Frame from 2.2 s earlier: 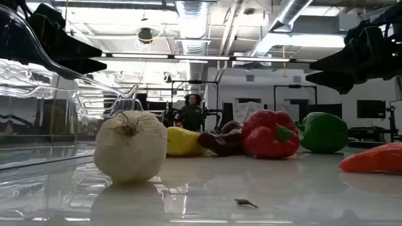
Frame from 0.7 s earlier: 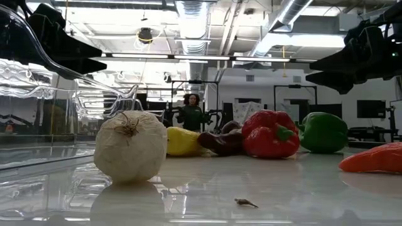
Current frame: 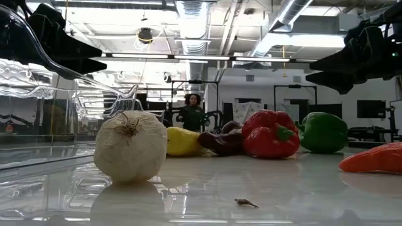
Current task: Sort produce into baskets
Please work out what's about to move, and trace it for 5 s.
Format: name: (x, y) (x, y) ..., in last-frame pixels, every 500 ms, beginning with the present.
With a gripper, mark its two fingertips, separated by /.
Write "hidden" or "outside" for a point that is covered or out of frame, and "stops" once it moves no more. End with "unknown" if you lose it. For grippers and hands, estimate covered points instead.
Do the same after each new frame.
green bell pepper: (323, 132) (323, 132) (323, 132) (323, 132) (323, 132) (323, 132) (323, 132) (323, 132) (316, 117) (309, 101) (246, 64)
robot's left gripper: (106, 67)/(102, 56) (106, 69)/(102, 52) (106, 67)/(104, 49) (106, 61)/(105, 39) (107, 37)/(96, 11) (113, 34)/(102, 11) (127, 36)/(121, 14) (133, 36)/(129, 14) (130, 35)/(124, 11) (130, 35)/(124, 14) (129, 24)/(125, 3)
robot's right gripper: (309, 70)/(306, 81) (309, 70)/(306, 81) (309, 70)/(305, 81) (306, 60)/(305, 81) (306, 69)/(305, 84) (306, 89)/(297, 94) (318, 104)/(308, 105) (314, 111)/(304, 110) (322, 154)/(311, 147) (291, 119)/(288, 118) (211, 43)/(211, 61)

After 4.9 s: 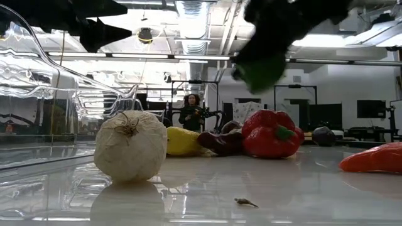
green bell pepper: (261, 71) (189, 55) (148, 60) hidden hidden hidden hidden hidden hidden hidden hidden
orange carrot: (384, 158) (384, 158) (384, 158) (384, 158) (384, 158) (384, 158) (384, 158) (384, 158) (381, 156) (349, 137) (252, 88)
robot's left gripper: (130, 31)/(127, 10) (126, 23)/(121, 1) (106, 27)/outside (105, 37)/(75, 9) (110, 46)/(92, 23) (116, 48)/(106, 26) (116, 49)/(107, 28) (118, 43)/(113, 25) (118, 40)/(115, 22) (119, 39)/(115, 22) (111, 34)/(104, 15)
robot's right gripper: (225, 58)/(226, 72) (149, 42)/(158, 52) (120, 44)/(130, 56) (136, 44)/(144, 56) (191, 54)/(192, 63) (263, 93)/(248, 94) (384, 107)/(328, 114) outside/(372, 142) outside/(386, 167) (324, 127)/(311, 126) (226, 79)/(220, 79)

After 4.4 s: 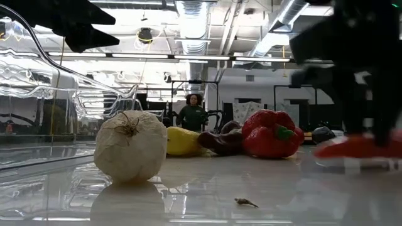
orange carrot: (368, 147) (271, 98) (174, 48) (138, 49) (106, 116) (93, 135) stops
red bell pepper: (271, 134) (268, 134) (266, 134) (265, 134) (265, 134) (265, 134) (265, 134) (265, 134) (266, 134) (258, 126) (214, 87)
robot's left gripper: (118, 40)/(115, 23) (112, 30)/(105, 10) (111, 47)/(108, 30) (112, 45)/(106, 27) (110, 52)/(104, 34) (109, 57)/(104, 41) (114, 59)/(116, 43) (114, 61)/(113, 45) (114, 62)/(113, 45) (114, 62)/(113, 45) (116, 49)/(116, 31)
robot's right gripper: (361, 142)/(340, 139) (244, 84)/(238, 85) (163, 42)/(163, 43) (136, 43)/(139, 45) (133, 45)/(140, 51) (202, 53)/(197, 59) (252, 94)/(236, 89) (263, 119)/(243, 110) (268, 125)/(254, 117) (258, 114)/(252, 111) (217, 73)/(214, 71)

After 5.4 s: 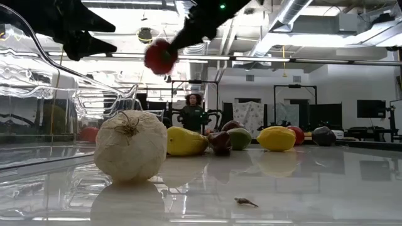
red bell pepper: (161, 57) (135, 75) hidden hidden hidden hidden hidden hidden hidden hidden hidden
pale green oval fruit: (237, 139) (237, 139) (237, 139) (237, 139) (238, 139) (241, 138) (244, 138) (225, 107) (185, 96) (114, 114) (43, 132)
robot's left gripper: (116, 48)/(115, 30) (116, 44)/(112, 24) (113, 54)/(108, 34) (113, 56)/(108, 37) (113, 55)/(109, 37) (113, 55)/(109, 37) (112, 57)/(108, 39) (112, 57)/(108, 39) (113, 39)/(109, 19) (115, 33)/(109, 12) (112, 42)/(105, 21)
robot's right gripper: (166, 49)/(167, 48) (139, 57)/(144, 55) (163, 62)/(164, 64) (224, 97)/(211, 99) (242, 113)/(229, 106) (243, 133)/(234, 127) (242, 148)/(234, 139) (243, 141)/(238, 136) (157, 53)/(155, 56) (107, 45)/(111, 52) (162, 83)/(161, 84)

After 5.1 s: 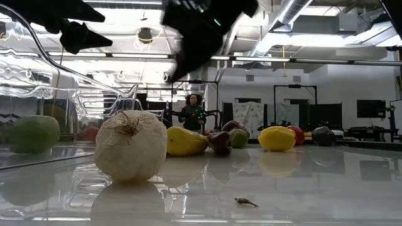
pale green oval fruit: (34, 134) (26, 134) stops
green lime: (237, 138) (237, 138) (237, 138) (234, 133) (191, 87) (131, 55) (118, 84) (104, 114) (95, 134) stops
yellow lemon: (277, 139) (277, 139) (277, 139) (277, 139) (277, 139) (277, 139) (277, 139) (277, 139) (277, 139) (277, 136) (231, 97)
robot's right gripper: (175, 93)/(173, 94) (223, 117)/(224, 115) (228, 142)/(229, 135) (231, 145)/(232, 139) (178, 75)/(182, 78) (96, 41)/(104, 48) (148, 62)/(147, 67) (225, 103)/(222, 100) (260, 123)/(262, 120) (264, 147)/(266, 142) (217, 91)/(220, 95)

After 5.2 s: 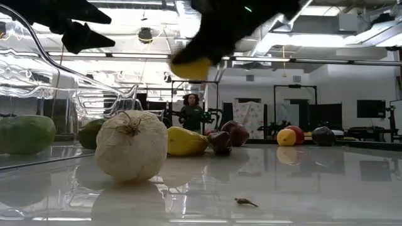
purple eggplant: (219, 143) (219, 143) (219, 143) (219, 143) (220, 143) (227, 143) (243, 143) stops
yellow lemon: (191, 65) (107, 67) (61, 121) (48, 130) (31, 130) (48, 131) stops
yellow squash: (182, 141) (182, 141) (182, 141) (182, 141) (182, 141) (185, 141) (190, 141) (171, 85) (156, 75) (133, 96) (111, 117)
robot's left gripper: (114, 43)/(111, 23) (114, 44)/(110, 24) (111, 50)/(107, 30) (111, 51)/(106, 31) (112, 49)/(107, 29) (112, 49)/(107, 29) (112, 49)/(107, 29) (114, 37)/(110, 16) (110, 28)/(100, 3) (107, 20)/outside (107, 19)/outside
robot's right gripper: (166, 59)/(169, 68) (97, 55)/(105, 62) (140, 69)/(141, 78) (189, 118)/(176, 114) (193, 136)/(180, 128) (197, 148)/(185, 140) (198, 145)/(190, 141) (175, 93)/(172, 89) (156, 79)/(157, 76) (124, 53)/(128, 53) (121, 61)/(127, 63)

